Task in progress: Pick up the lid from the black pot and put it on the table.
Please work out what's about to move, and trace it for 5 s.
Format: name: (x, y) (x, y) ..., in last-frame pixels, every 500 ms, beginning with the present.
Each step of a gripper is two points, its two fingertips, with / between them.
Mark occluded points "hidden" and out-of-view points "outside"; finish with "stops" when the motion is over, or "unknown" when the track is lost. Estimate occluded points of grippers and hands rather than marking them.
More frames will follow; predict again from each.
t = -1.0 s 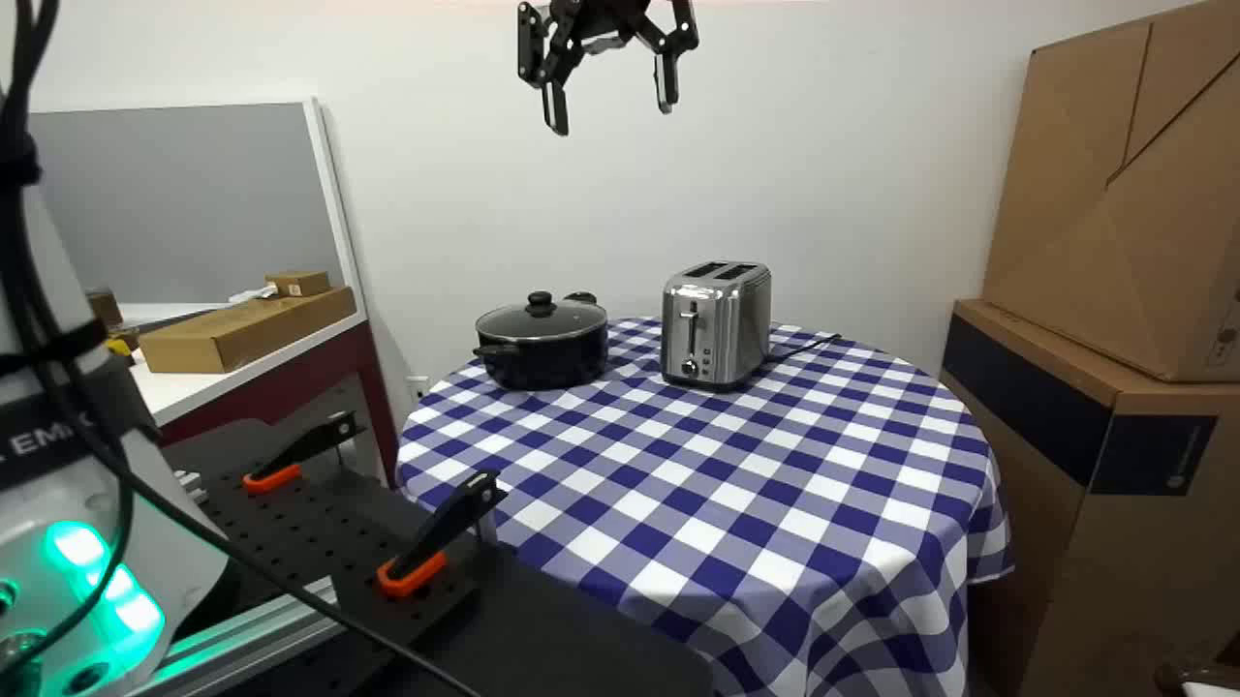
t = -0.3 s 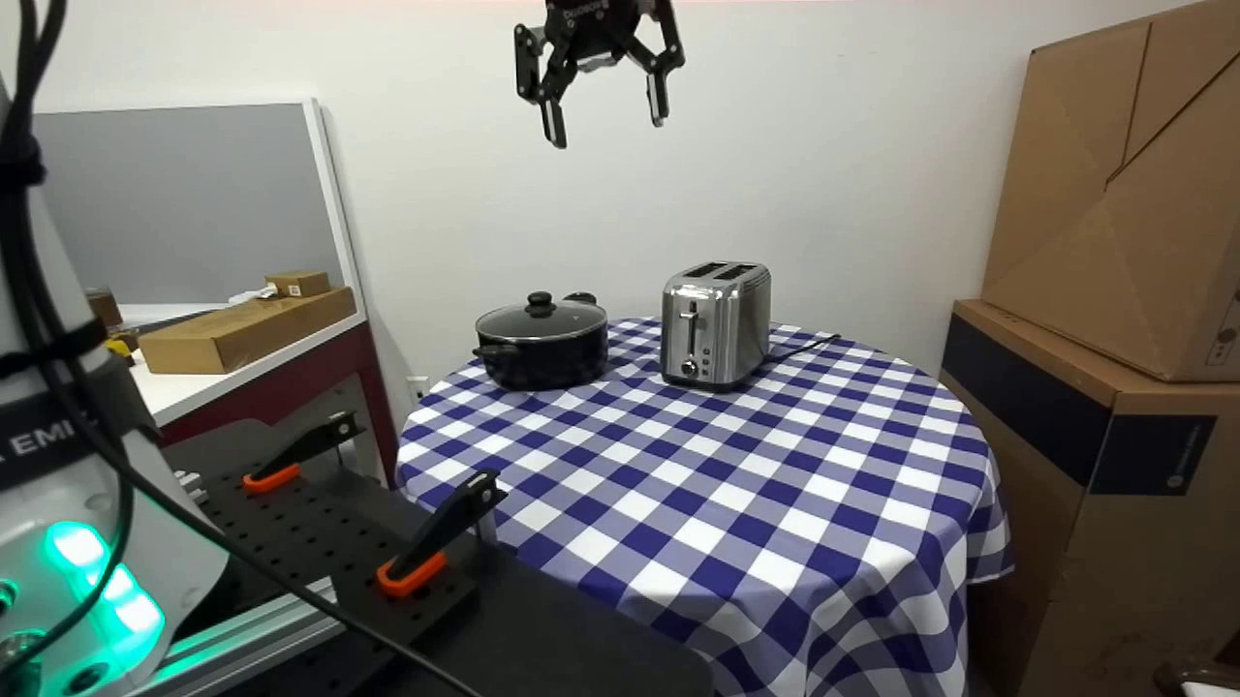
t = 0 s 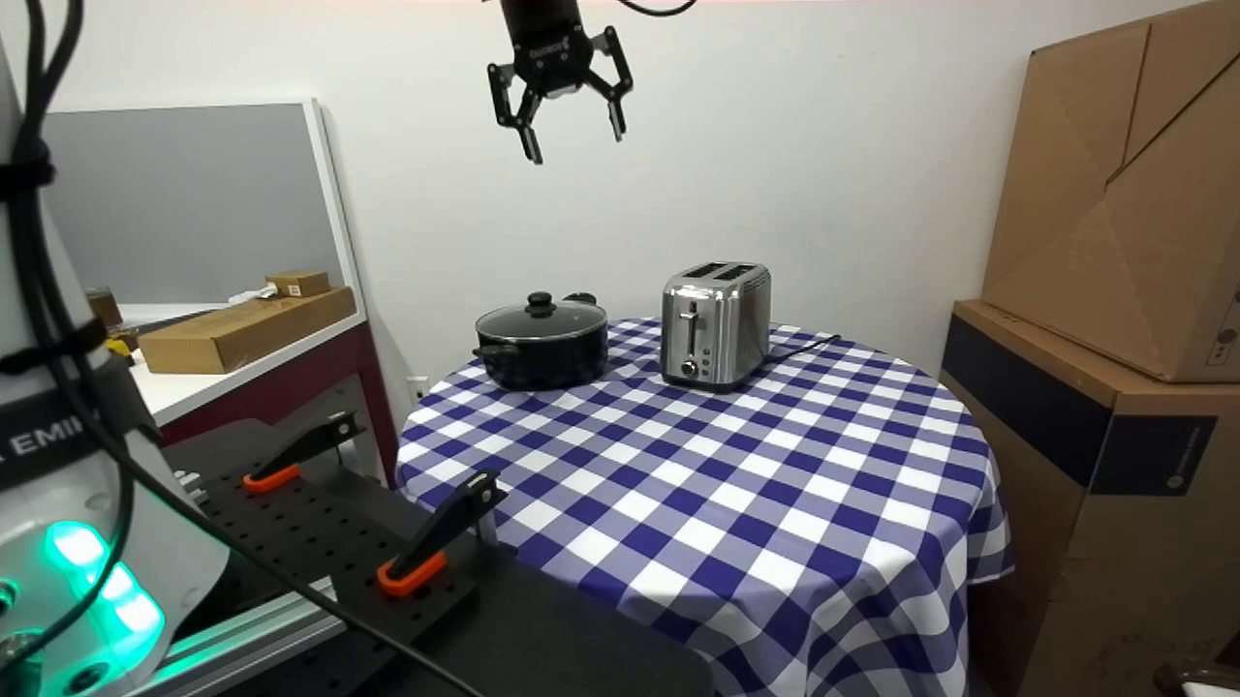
glass lid with black knob: (541, 318) (541, 318) (541, 318) (541, 318) (541, 318) (541, 318) (541, 318) (541, 318) (541, 318) (541, 315) (572, 285)
gripper: (623, 141)/(548, 164) (563, 155)/(502, 175) (566, 165)/(507, 183) (571, 188)/(512, 206) (572, 211)/(521, 224) (564, 241)/(516, 251) (555, 270)/(509, 278) (561, 286)/(515, 293) (556, 301)/(526, 305) (555, 300)/(531, 304) (555, 263)/(531, 267)

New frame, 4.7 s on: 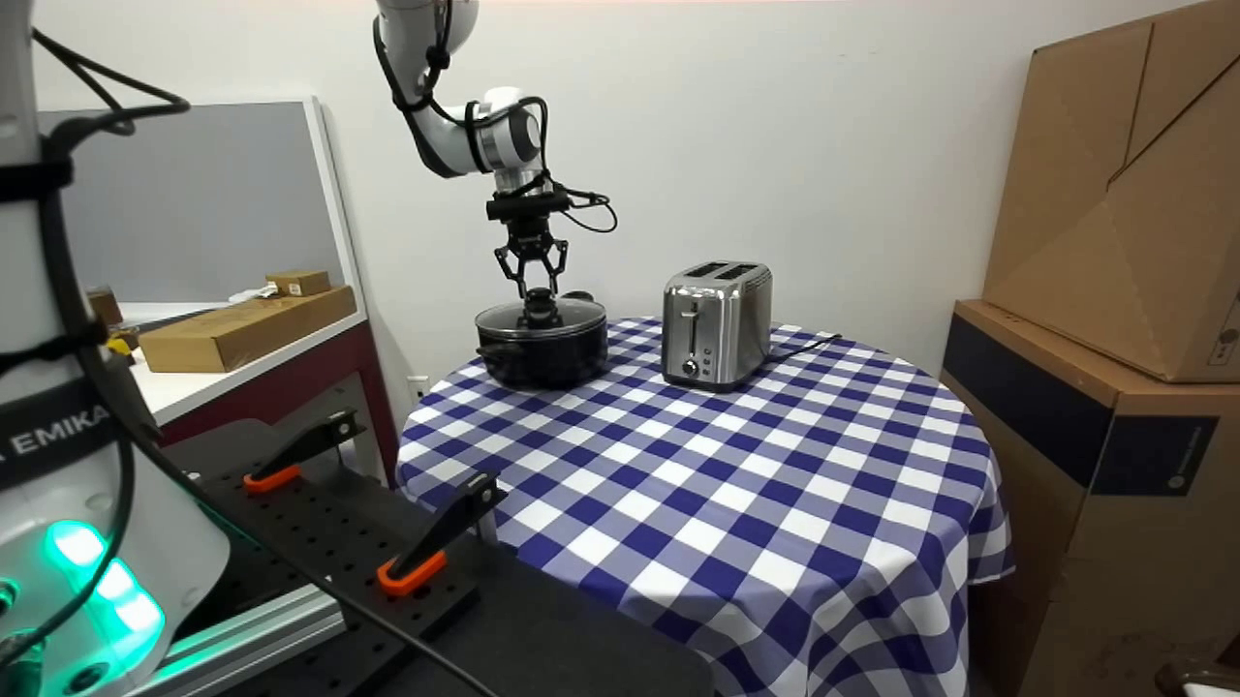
glass lid with black knob: (541, 314) (588, 271) (636, 228) (725, 227) (771, 305) (778, 401) (764, 472) (740, 480) (717, 455) stops
gripper: (554, 297)/(530, 301) (560, 238)/(536, 242) (622, 194)/(595, 199) (743, 197)/(709, 205) (797, 274)/(757, 278) (800, 363)/(759, 361) (781, 452)/(742, 446) (766, 457)/(730, 450) (732, 428)/(695, 418) (727, 401)/(671, 385) (670, 294)/(616, 288)

